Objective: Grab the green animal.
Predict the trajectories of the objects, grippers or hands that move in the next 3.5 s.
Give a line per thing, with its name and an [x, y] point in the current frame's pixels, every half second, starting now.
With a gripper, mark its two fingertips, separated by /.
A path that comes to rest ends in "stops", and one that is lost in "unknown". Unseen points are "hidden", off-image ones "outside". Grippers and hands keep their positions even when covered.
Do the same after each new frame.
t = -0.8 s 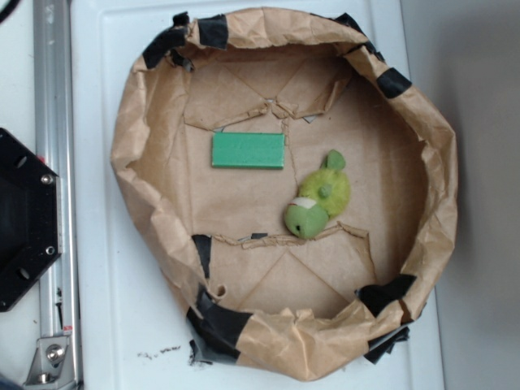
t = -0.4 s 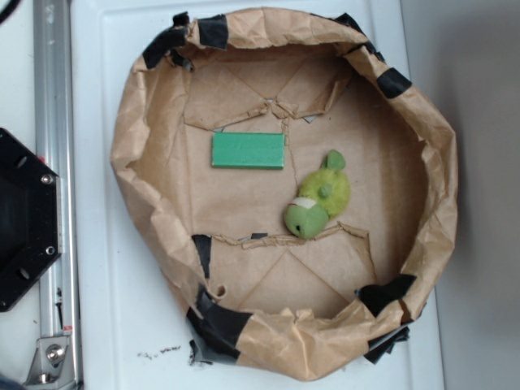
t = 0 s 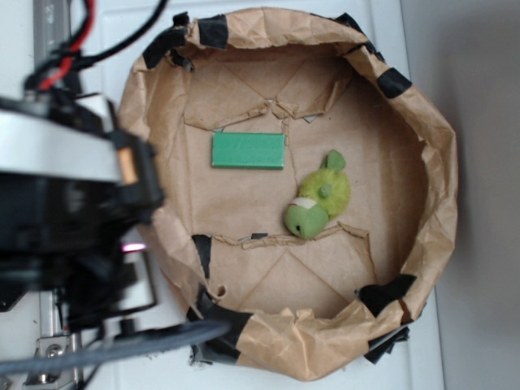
green plush animal: [318, 197] hidden hidden [322, 195] [314, 192] [306, 188] [293, 177] [276, 174]
green rectangular block: [248, 150] hidden hidden hidden hidden [248, 150] [244, 149] [236, 149]
robot's right gripper: [111, 139]/[132, 248] [236, 141]/[293, 217] [307, 178]/[354, 238] [334, 166]/[364, 224] [291, 113]/[313, 171] [308, 130]/[331, 192] [314, 138]/[328, 183] [315, 146]/[321, 191]

